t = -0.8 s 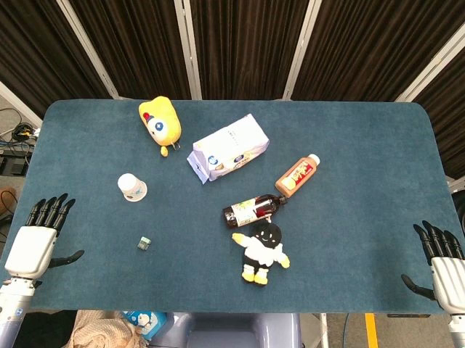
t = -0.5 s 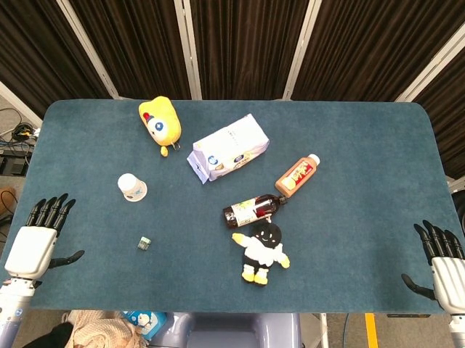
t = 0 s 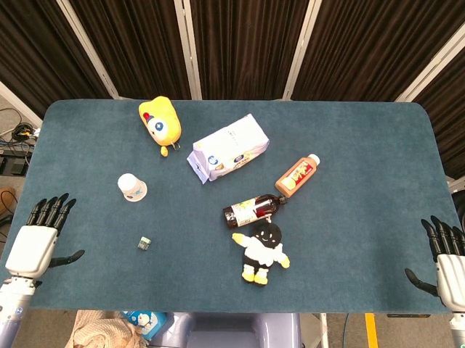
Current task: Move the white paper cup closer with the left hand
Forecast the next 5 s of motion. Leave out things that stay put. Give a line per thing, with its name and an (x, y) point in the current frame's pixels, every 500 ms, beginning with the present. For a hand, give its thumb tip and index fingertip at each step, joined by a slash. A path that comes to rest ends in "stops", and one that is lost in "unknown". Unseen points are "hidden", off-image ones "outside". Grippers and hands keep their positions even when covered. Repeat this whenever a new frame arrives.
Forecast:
white paper cup: (132, 187) (132, 187) (132, 187) (132, 187) (132, 187) (134, 194) (146, 219) (149, 236) (144, 240) stops
left robot hand: (84, 252)/(76, 199) (100, 227)/(94, 175) (122, 204)/(121, 159) (127, 195)/(126, 158) (134, 194)/(133, 165) (137, 198)/(134, 176) (146, 225)/(147, 202) (148, 243)/(151, 219) (143, 246)/(147, 223) (141, 249)/(148, 218) (128, 252)/(135, 204)

